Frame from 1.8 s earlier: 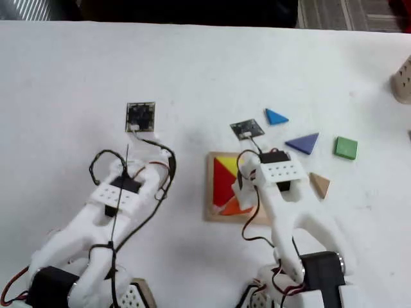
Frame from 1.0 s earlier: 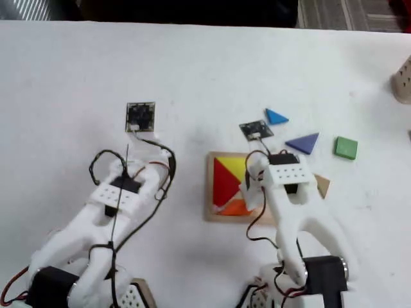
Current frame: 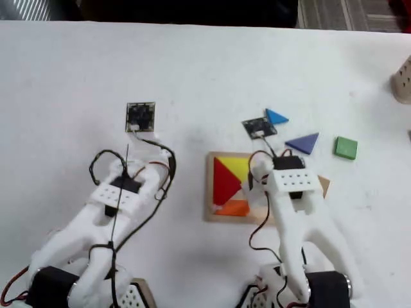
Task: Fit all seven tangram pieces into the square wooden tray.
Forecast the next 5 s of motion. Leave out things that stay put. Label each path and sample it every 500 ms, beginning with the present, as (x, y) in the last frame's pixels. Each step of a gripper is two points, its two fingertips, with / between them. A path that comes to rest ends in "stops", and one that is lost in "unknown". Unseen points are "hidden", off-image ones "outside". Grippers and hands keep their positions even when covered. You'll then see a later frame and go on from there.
right gripper: (258, 203)/(263, 202) (255, 206)/(261, 205) (261, 208)/(266, 207) (299, 204)/(305, 204) (330, 196)/(336, 199) (335, 188)/(345, 192) (324, 184)/(338, 188) (315, 181)/(331, 184) stops

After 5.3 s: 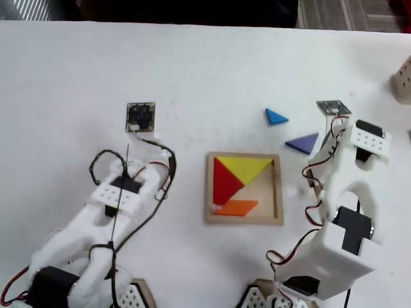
small tan triangle: (320, 187) hidden (250, 191) (248, 192) (245, 194) (244, 195) stops
right gripper: (317, 182)/(329, 184) (275, 185)/(287, 180) (247, 195)/(254, 185) (250, 193)/(259, 186) (252, 192)/(263, 187) (260, 189)/(272, 186) (277, 184)/(288, 183) (295, 174)/(308, 176) (317, 156)/(333, 161) (334, 143)/(356, 150) (339, 145)/(361, 152)

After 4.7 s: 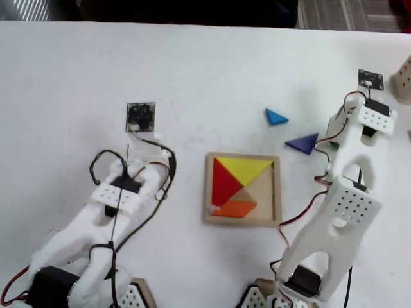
green square: hidden (353, 151) (344, 154) (329, 160) (301, 175) (277, 187) (271, 190) (268, 190) (265, 190) hidden (262, 191)
right gripper: (334, 143)/(359, 150) (342, 146)/(363, 153) (336, 150)/(355, 157) (320, 155)/(340, 161) (291, 170)/(312, 173) (267, 185)/(288, 184) (266, 186)/(286, 185) (270, 184)/(289, 183) (270, 196)/(284, 195) (262, 202)/(272, 201) (252, 193)/(261, 191)

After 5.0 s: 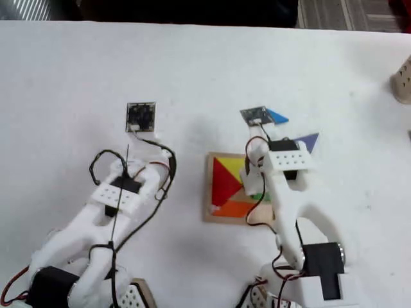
right gripper: (252, 193)/(261, 191) (257, 178)/(265, 177) (270, 176)/(277, 175) (281, 183)/(288, 182) (268, 204)/(274, 204) (265, 202)/(271, 201) (261, 200)/(267, 198) (256, 191)/(263, 189) (262, 187)/(269, 185) (268, 183)/(275, 181) (270, 188)/(278, 184)

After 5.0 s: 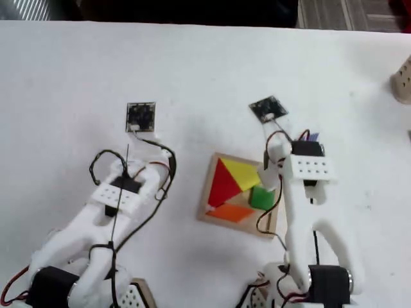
large red triangle: (222, 186) (222, 186) (222, 186) (222, 186) (224, 176) (229, 175) stops
large yellow triangle: (247, 174) (247, 174) (247, 174) (246, 174) (251, 169) (256, 170) stops
orange parallelogram: (230, 213) (230, 213) (230, 213) (229, 212) (227, 201) stops
small tan triangle: (240, 200) (240, 200) (240, 200) (239, 200) (238, 192) stops
right gripper: (270, 188)/(278, 184) (253, 212)/(258, 198) (261, 214)/(263, 191) (263, 210)/(266, 189) (259, 201)/(270, 184) (258, 201)/(270, 184) (256, 201)/(268, 186) (263, 205)/(274, 196) (260, 204)/(270, 199) (257, 205)/(266, 201) (271, 195)/(279, 195)

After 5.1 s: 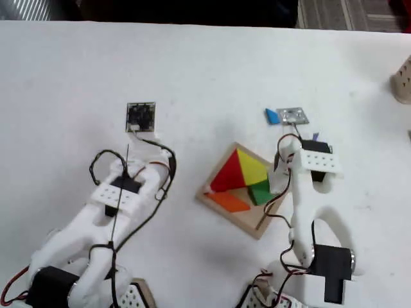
square wooden tray: (246, 191) (246, 191) (246, 191) (246, 191) (246, 191) (247, 189) (247, 182) (238, 184) stops
large red triangle: (229, 175) (229, 175) (229, 175) (229, 175) (229, 175) (230, 174) (228, 173) (219, 177) stops
large yellow triangle: (256, 170) (256, 170) (256, 170) (256, 170) (256, 170) (256, 168) (253, 162) (242, 163) stops
green square: (261, 193) (261, 193) (259, 196) (259, 196) (259, 196) (260, 194) (262, 185) (254, 184) stops
right gripper: (275, 193)/(282, 193) (275, 191)/(281, 191) (270, 203)/(277, 202) (277, 202)/(284, 203) (273, 197)/(280, 198) (275, 189)/(281, 190) (281, 175)/(287, 175) (276, 168)/(283, 167) (284, 141)/(295, 136) (273, 124)/(287, 112) (271, 120)/(285, 108)

